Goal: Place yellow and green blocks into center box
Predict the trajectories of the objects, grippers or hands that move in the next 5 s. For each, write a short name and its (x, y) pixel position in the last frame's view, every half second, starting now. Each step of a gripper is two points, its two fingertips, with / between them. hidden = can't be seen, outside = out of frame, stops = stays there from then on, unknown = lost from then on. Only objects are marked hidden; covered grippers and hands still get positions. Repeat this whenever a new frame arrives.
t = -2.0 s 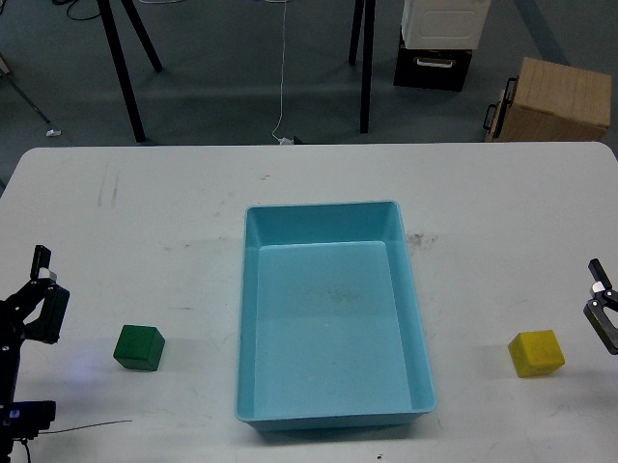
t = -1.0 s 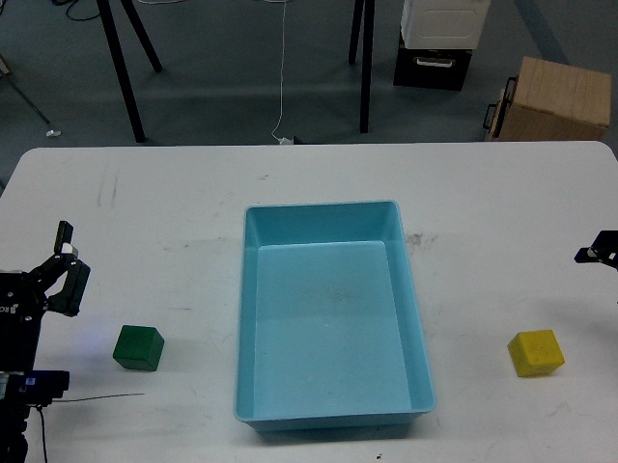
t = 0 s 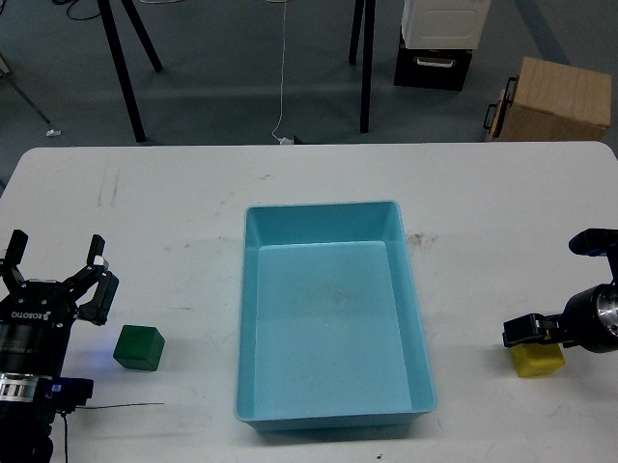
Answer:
yellow block: (537, 353) (469, 335) (376, 309) (322, 305) (331, 307) (341, 309) stops
robot's left gripper: (30, 232)/(101, 239) (40, 237)/(110, 243) (43, 233)/(112, 240) (42, 235)/(112, 242) (51, 228)/(121, 237) (71, 219)/(138, 231) (67, 213)/(135, 225) outside/(57, 197) outside/(12, 55) (232, 86)/(201, 139) (180, 277)/(125, 261)
robot's right gripper: (506, 337)/(559, 340) (537, 358)/(537, 358) (396, 256)/(397, 256) (311, 309)/(360, 286) (305, 237)/(362, 240) (441, 41)/(432, 110) outside outside outside/(601, 223) outside/(598, 230) outside/(596, 244)

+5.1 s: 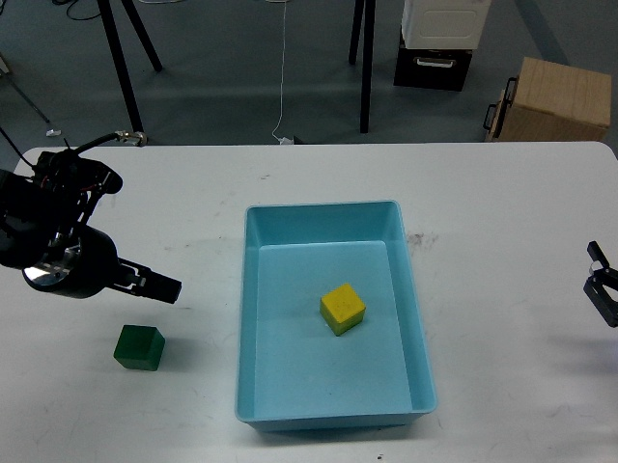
green block: (139, 347) (139, 347) (141, 341) (157, 289) (232, 252) (327, 324) (390, 384) stops
robot's left gripper: (168, 298)/(114, 281) (154, 327)/(101, 316) (155, 345)/(113, 336) (135, 339)/(135, 339) (289, 212)/(287, 212) (383, 312)/(346, 281) (366, 220)/(318, 203) outside/(290, 15) (62, 88)/(139, 133) (49, 259)/(123, 271) (66, 311)/(135, 320)
robot's right gripper: outside/(596, 244) outside/(587, 248) outside/(587, 249) outside/(587, 252) outside/(591, 253) outside/(594, 261) outside/(591, 258) outside/(593, 240) outside/(588, 249) outside/(577, 294) outside/(566, 290)

